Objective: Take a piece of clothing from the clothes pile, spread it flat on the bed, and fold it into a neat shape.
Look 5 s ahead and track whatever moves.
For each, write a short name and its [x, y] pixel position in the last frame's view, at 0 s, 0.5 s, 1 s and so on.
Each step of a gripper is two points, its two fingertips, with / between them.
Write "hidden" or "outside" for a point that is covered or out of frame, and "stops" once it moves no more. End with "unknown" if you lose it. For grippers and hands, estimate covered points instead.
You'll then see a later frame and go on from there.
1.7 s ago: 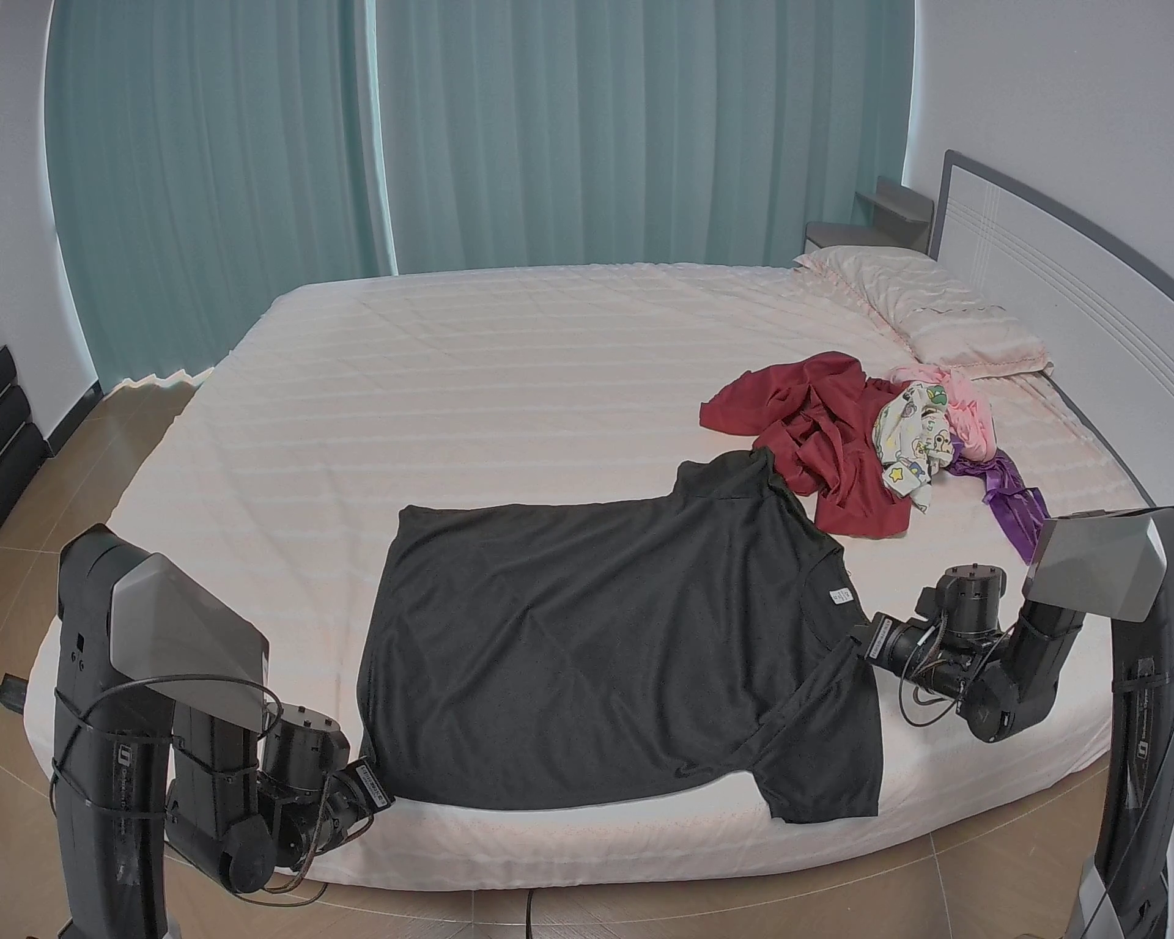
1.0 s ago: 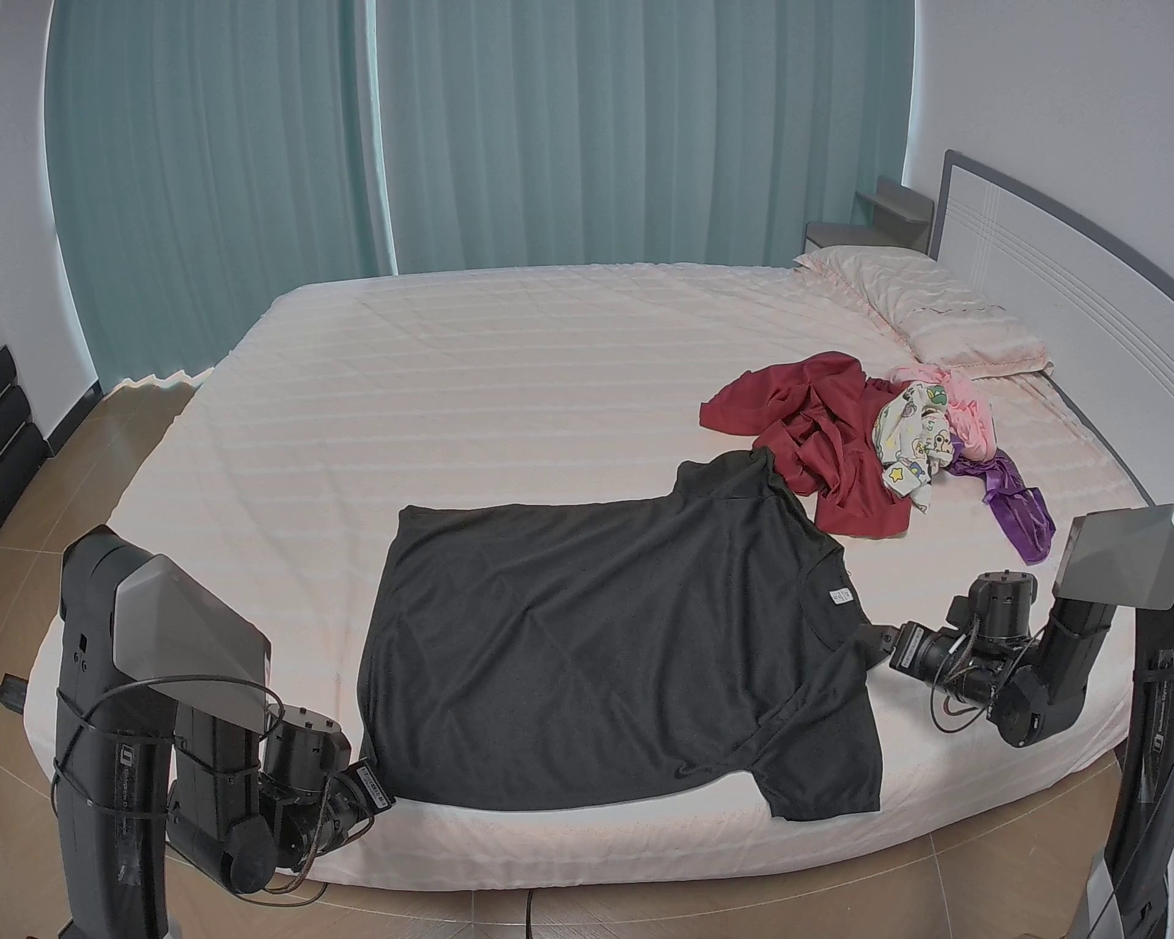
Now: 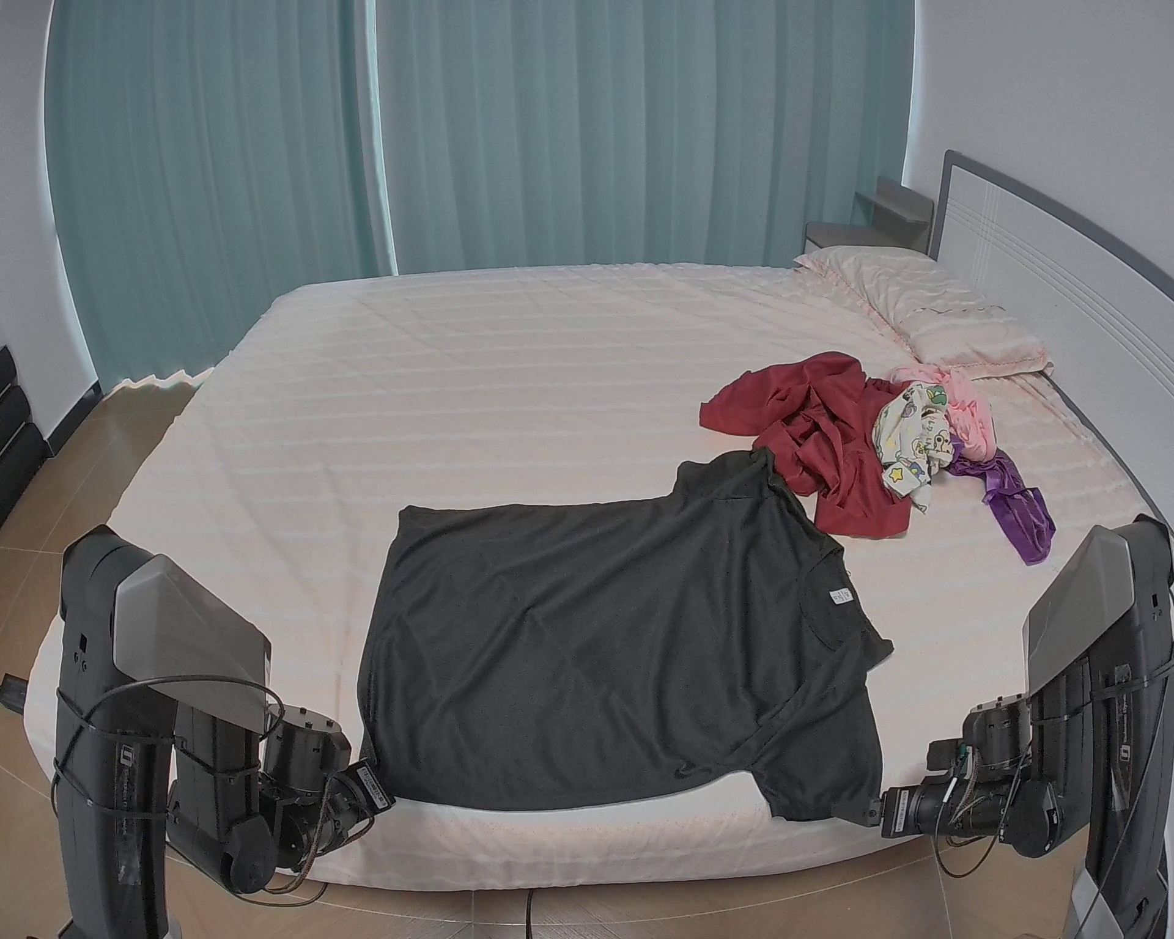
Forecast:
black T-shirt: [629, 646] [629, 646] [629, 647] [630, 650] [631, 657] [633, 664] [631, 667] [630, 668] [628, 669] [627, 661] [627, 650]
robot's left gripper: [365, 783]/[369, 782] [365, 783]/[369, 782] [365, 783]/[369, 782] [362, 783]/[366, 781] [350, 782]/[354, 780] [338, 796]/[342, 796] [318, 839]/[322, 839] [320, 864]/[325, 865] [324, 787]/[329, 787] [315, 705]/[320, 703] [302, 728]/[306, 727]
robot's right gripper: [837, 808]/[896, 802] [827, 795]/[886, 790] [861, 799]/[865, 799] [882, 806]/[885, 806] [901, 844]/[904, 844] [916, 850]/[920, 849] [921, 865]/[924, 864] [928, 866]/[932, 865] [927, 776]/[931, 776] [929, 681]/[933, 680] [921, 648]/[925, 648]

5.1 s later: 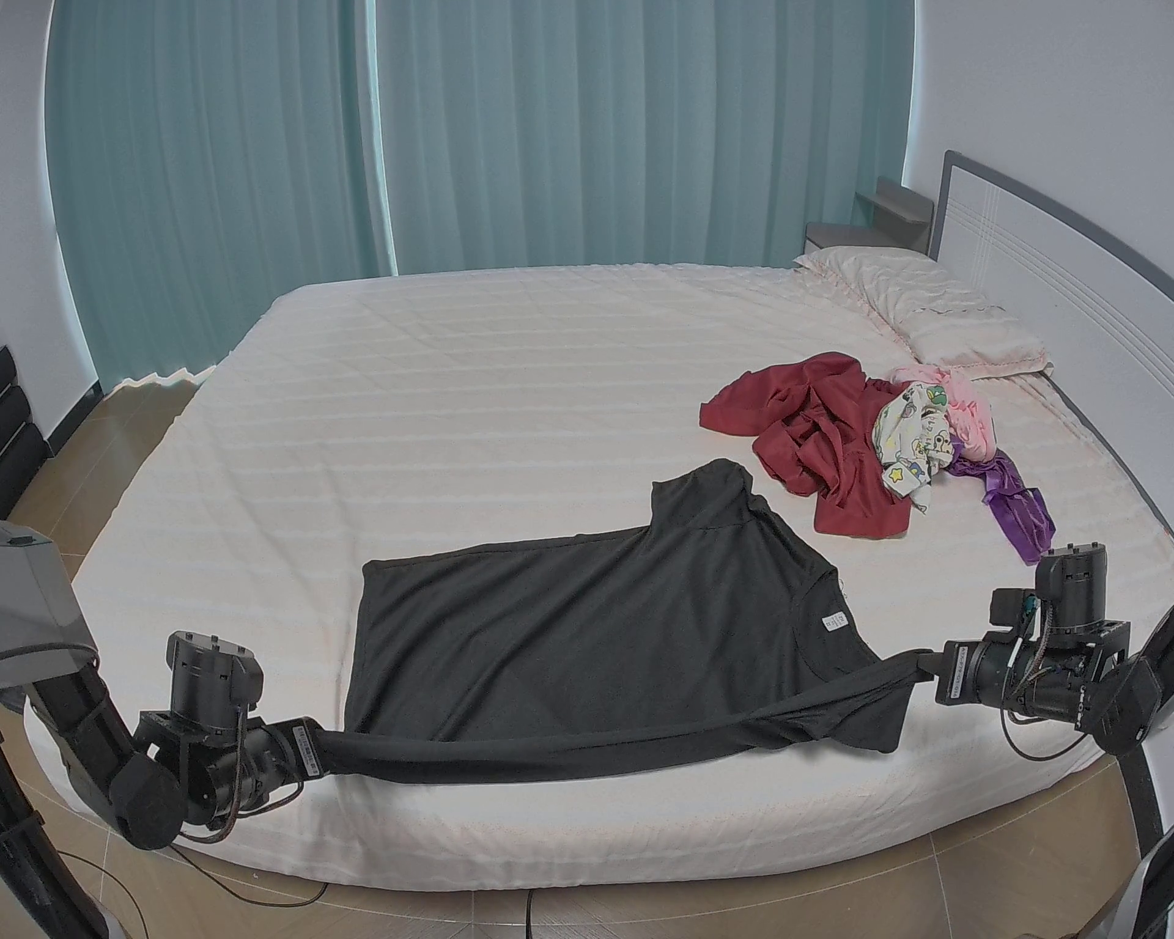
robot's left gripper: [298, 740]/[303, 740] [306, 744]/[311, 743] [321, 689]/[326, 688] [334, 679]/[338, 678] [343, 665]/[347, 664] [348, 667]/[361, 663] [310, 681]/[382, 658] [308, 727]/[369, 678] [372, 750]/[422, 688] stops
robot's right gripper: [923, 657]/[927, 657] [931, 661]/[935, 661] [911, 624]/[914, 624] [890, 606]/[894, 606] [870, 598]/[874, 599] [855, 604]/[858, 605] [813, 584]/[873, 615] [792, 585]/[841, 639] [795, 612]/[840, 668] [817, 620]/[831, 639] [831, 622]/[833, 625]

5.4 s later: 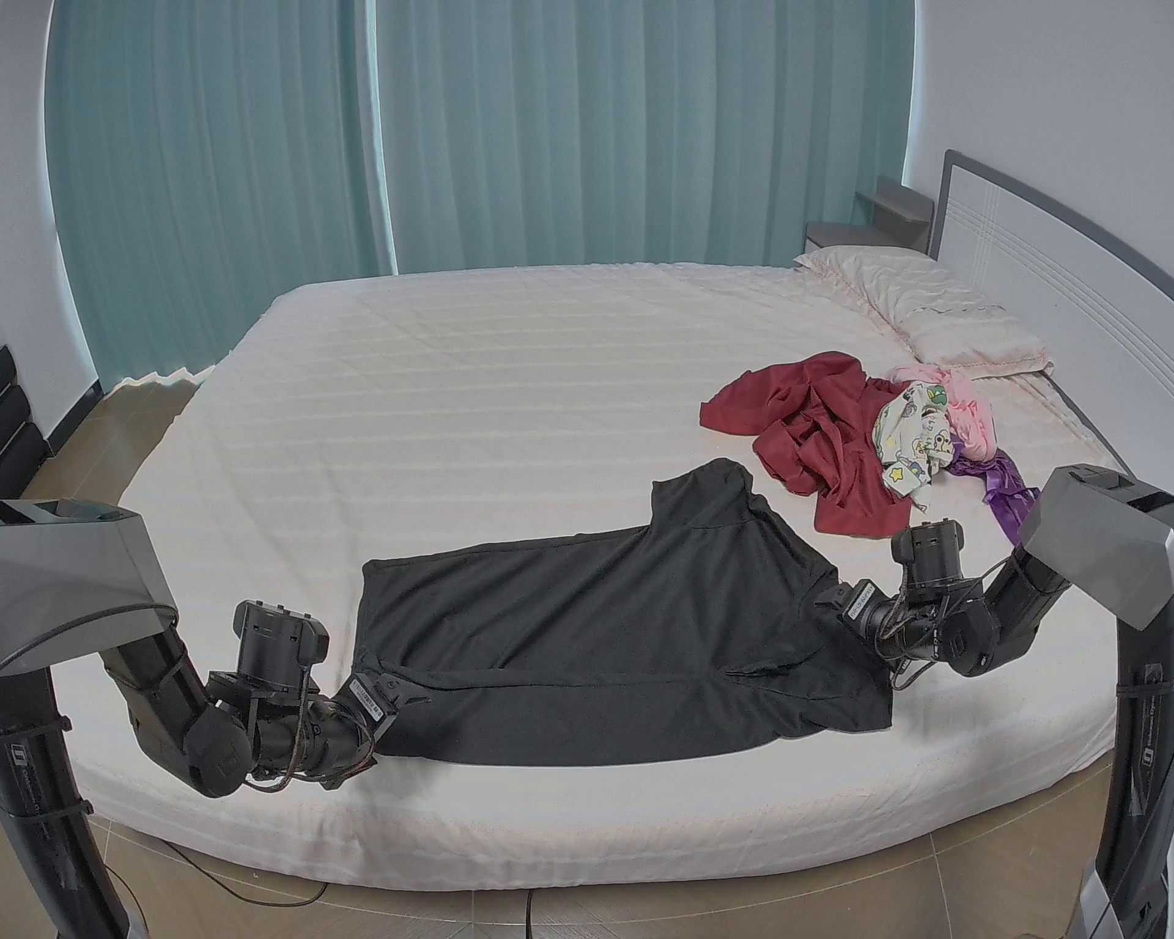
robot's right gripper: [824, 600]/[870, 646] [809, 589]/[854, 634] [828, 616]/[831, 619] [841, 600]/[843, 603] [865, 634]/[868, 637] [872, 653]/[876, 655] [851, 666]/[894, 696] [835, 662]/[899, 702] [813, 652]/[872, 687] [810, 646]/[866, 680] [839, 655]/[841, 657]

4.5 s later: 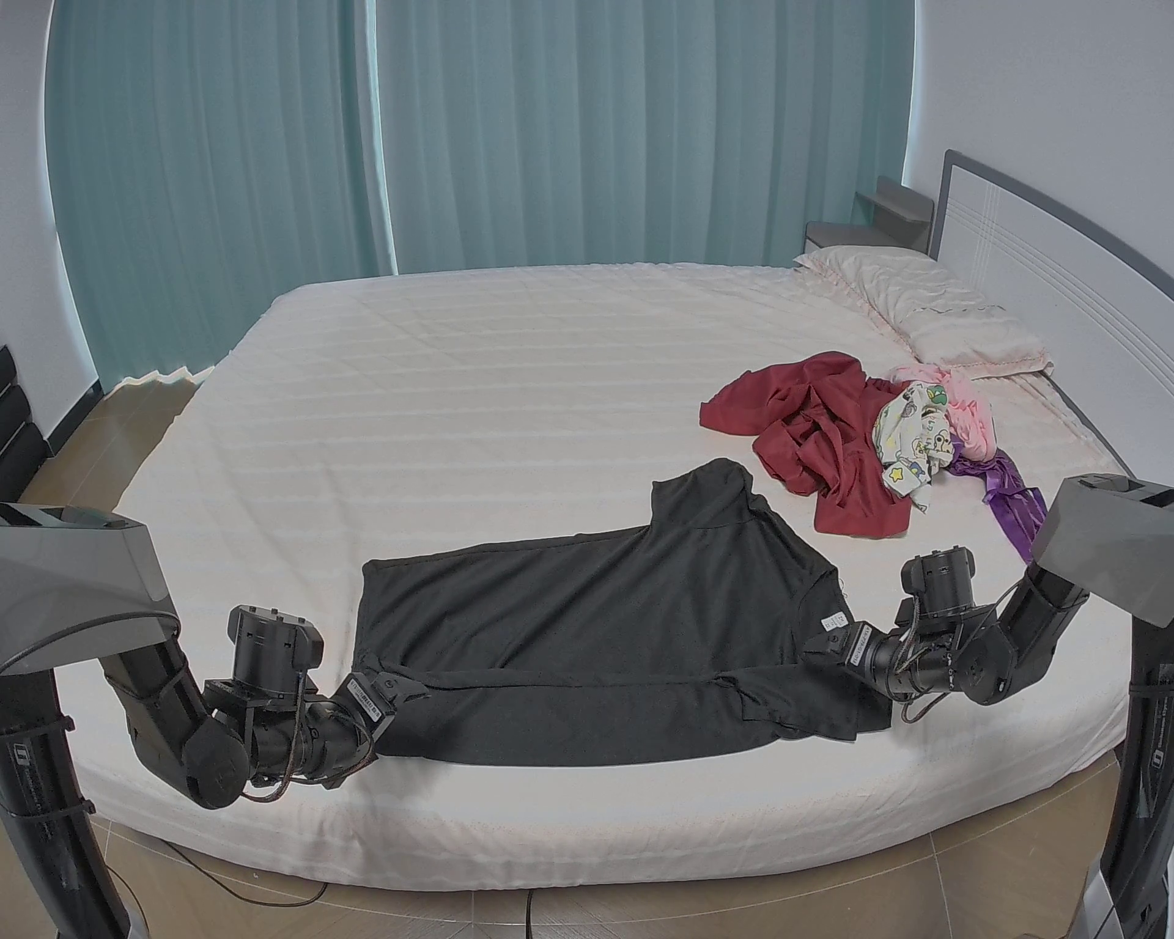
robot's right gripper: [810, 646]/[866, 680] [839, 655]/[841, 657] [842, 637]/[845, 639] [822, 606]/[872, 647] [819, 635]/[867, 690] [793, 656]/[844, 707] [789, 663]/[838, 711] [825, 688]/[827, 691] [838, 682]/[841, 685] [817, 668]/[868, 714] [825, 664]/[878, 713]

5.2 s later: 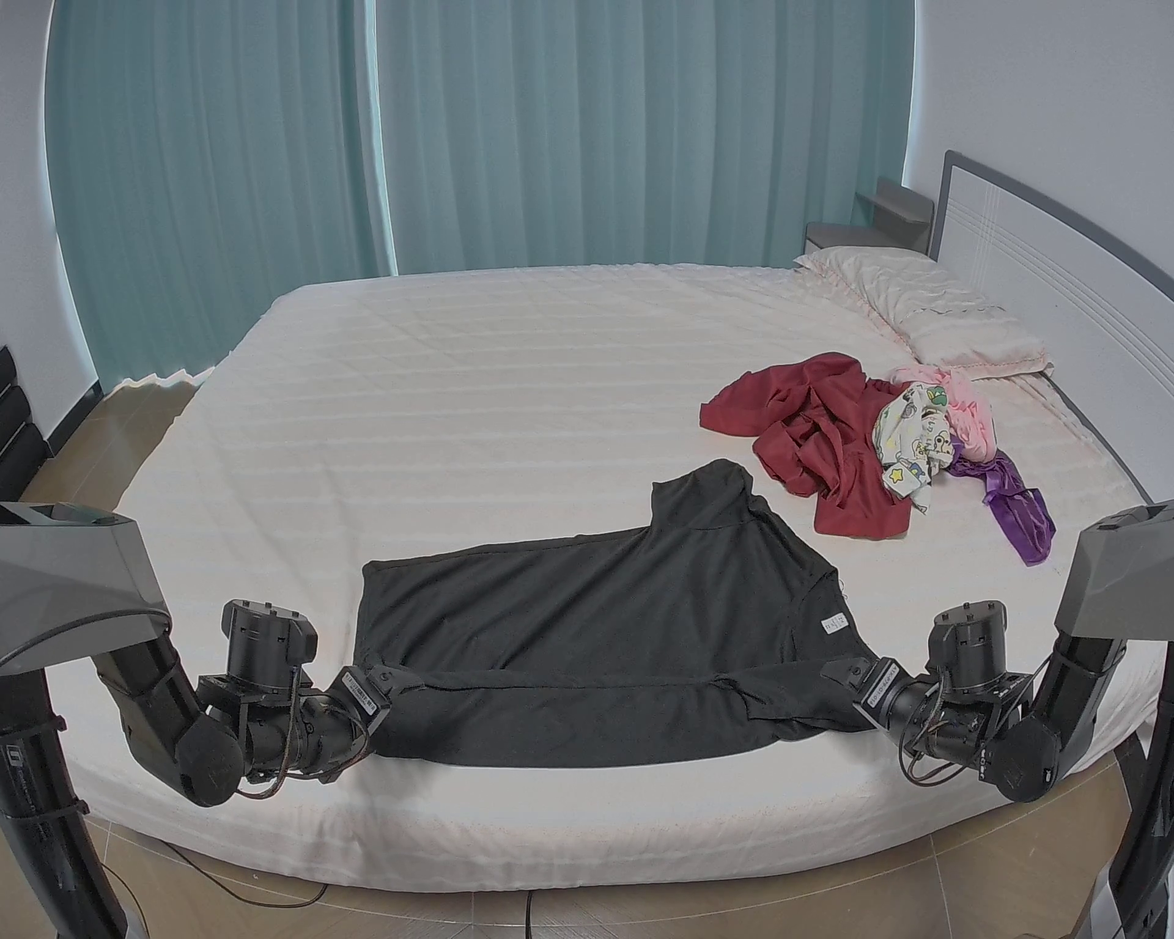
black T-shirt: [624, 640] [624, 688] [624, 694] [624, 700] stops
robot's left gripper: [370, 747]/[419, 685] [362, 732]/[411, 669] [307, 757]/[375, 733] [320, 790]/[373, 777] [321, 817]/[326, 817] [285, 815]/[356, 814] [304, 749]/[375, 737] [332, 744]/[402, 738] [363, 752]/[368, 751] [361, 744]/[366, 743] [361, 743]/[366, 742]
robot's right gripper: [828, 667]/[879, 716] [828, 683]/[879, 730] [828, 687]/[880, 733] [824, 693]/[877, 738] [822, 695]/[876, 740] [823, 696]/[876, 740] [824, 695]/[878, 738] [822, 700]/[877, 742] [839, 704]/[896, 731] [837, 706]/[890, 716] [820, 712]/[872, 719]

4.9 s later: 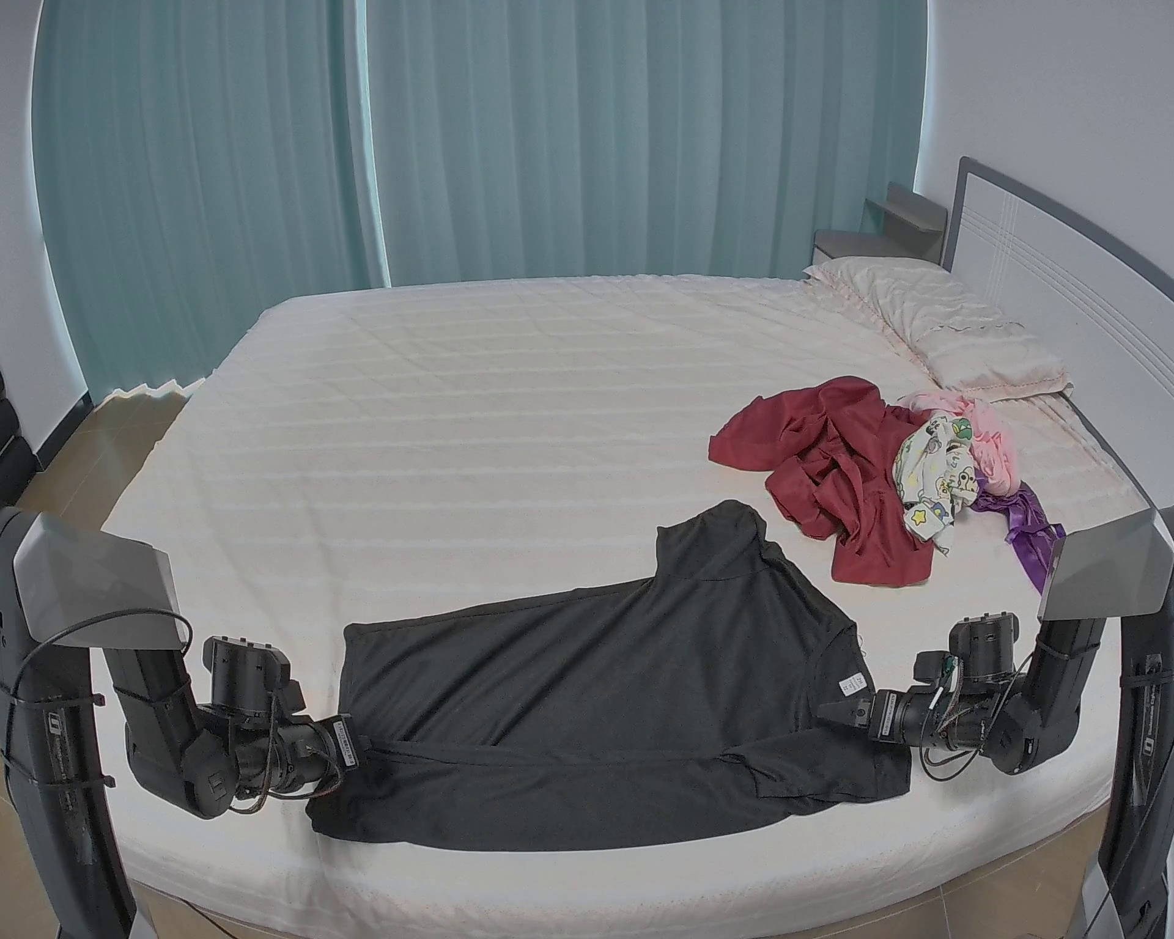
black T-shirt: [622, 708] [622, 708] [621, 705] [619, 702] [618, 699] [618, 709] [618, 718] [617, 729] [604, 739] [576, 741] [576, 742]
robot's left gripper: [361, 743]/[366, 742] [356, 742]/[362, 741] [351, 753]/[356, 751] [347, 759]/[352, 758] [344, 760]/[350, 758] [313, 769]/[380, 749] [301, 727]/[366, 701] [300, 722]/[364, 695] [304, 729]/[369, 703] [304, 701]/[367, 667] [291, 674]/[354, 645]
robot's right gripper: [822, 708]/[873, 717] [845, 717]/[849, 718] [854, 680]/[858, 681] [843, 661]/[847, 661] [832, 664]/[835, 664] [817, 648]/[871, 657] [828, 643]/[877, 673] [824, 649]/[873, 678] stops

